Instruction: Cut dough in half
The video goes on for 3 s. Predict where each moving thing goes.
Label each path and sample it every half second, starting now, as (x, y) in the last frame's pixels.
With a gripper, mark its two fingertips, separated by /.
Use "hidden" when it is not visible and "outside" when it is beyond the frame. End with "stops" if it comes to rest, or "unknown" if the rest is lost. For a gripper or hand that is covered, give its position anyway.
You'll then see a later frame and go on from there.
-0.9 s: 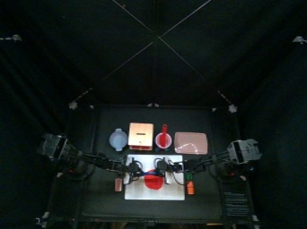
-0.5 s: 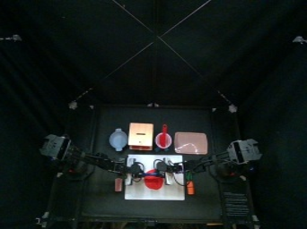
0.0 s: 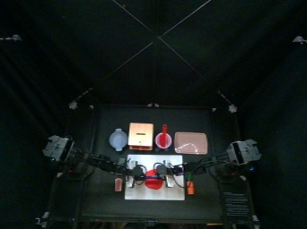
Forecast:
blue plastic knife: (152, 177) (153, 177) (154, 177) (157, 177) (162, 178) (167, 178) (170, 177)
left gripper: (145, 178)/(145, 176) (146, 179)/(146, 177) (147, 179)/(147, 177) (151, 179)/(151, 177) (156, 180)/(156, 178) (161, 180)/(161, 178) (164, 180)/(164, 178)
right gripper: (158, 178)/(158, 176) (159, 178)/(159, 177) (160, 178)/(160, 176) (164, 178)/(164, 176) (168, 179)/(168, 177) (172, 179)/(172, 177) (175, 179)/(175, 177)

